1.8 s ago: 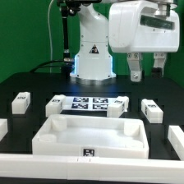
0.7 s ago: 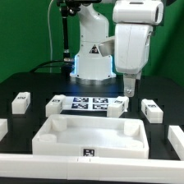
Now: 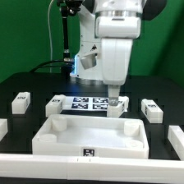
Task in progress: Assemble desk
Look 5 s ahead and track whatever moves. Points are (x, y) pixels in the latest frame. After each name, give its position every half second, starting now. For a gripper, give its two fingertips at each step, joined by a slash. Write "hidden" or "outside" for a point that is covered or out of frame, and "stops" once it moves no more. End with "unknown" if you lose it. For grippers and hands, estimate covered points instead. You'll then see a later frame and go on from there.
white square tabletop: (91, 137) (91, 137) (91, 137) (90, 139) (90, 139) (103, 141) (116, 143) (121, 144) stops
gripper: (111, 107)/(112, 100) (107, 133)/(109, 122) (110, 132)/(112, 123) (110, 128)/(110, 128) (110, 129)/(110, 128) (123, 131)/(123, 130) (131, 132)/(130, 131) (132, 134)/(130, 124) (139, 111)/(145, 104) (148, 111)/(156, 103) (146, 109)/(165, 104)

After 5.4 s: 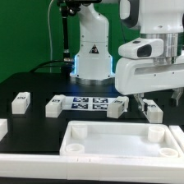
white table leg: (152, 111) (152, 111) (152, 111) (152, 111) (152, 111) (152, 111) (152, 111) (152, 111) (153, 94) (155, 94) (157, 92)
gripper: (146, 110)/(171, 106) (143, 109)/(171, 107) (141, 108)/(168, 107) (144, 108)/(171, 107) (143, 107)/(168, 107) (141, 112)/(167, 112) (142, 116)/(168, 116) (150, 116)/(161, 116) (150, 96)/(162, 95) (153, 97)/(165, 96) (155, 79)/(169, 77)

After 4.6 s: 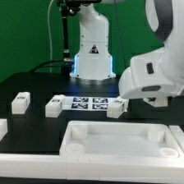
white table leg: (155, 95) (158, 91) (160, 86) (164, 87) (169, 89) (173, 95) (176, 104) (177, 111) (176, 116) (177, 118) (178, 120)
gripper: (154, 98)/(166, 97) (156, 81)/(170, 80) (157, 76)/(171, 74) (159, 66)/(175, 65) (164, 64)/(180, 63) (165, 67)/(181, 66) (171, 73)/outside (169, 86)/outside (169, 89)/outside (169, 94)/outside (172, 95)/outside

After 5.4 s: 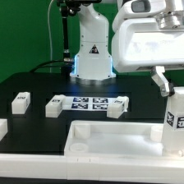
gripper: (172, 94)/outside (166, 95)/outside (164, 86)/outside (165, 81)/outside (166, 91)/outside (163, 99)/outside (165, 100)/outside (170, 99)/outside (169, 98)/outside (174, 97)/outside (179, 97)/outside

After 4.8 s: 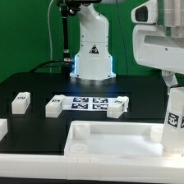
gripper: (178, 96)/outside (175, 95)/outside (169, 95)/outside (167, 99)/outside (170, 103)/outside (177, 101)/outside (174, 102)/outside (171, 102)/outside (171, 101)/outside (177, 100)/outside (168, 99)/outside

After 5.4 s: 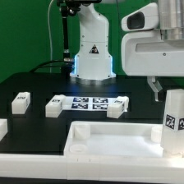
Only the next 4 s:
gripper: (165, 101)/outside (163, 101)/outside (164, 106)/outside (172, 105)/outside (170, 105)/outside (168, 104)/outside (167, 103)/outside (171, 103)/outside (173, 103)/outside

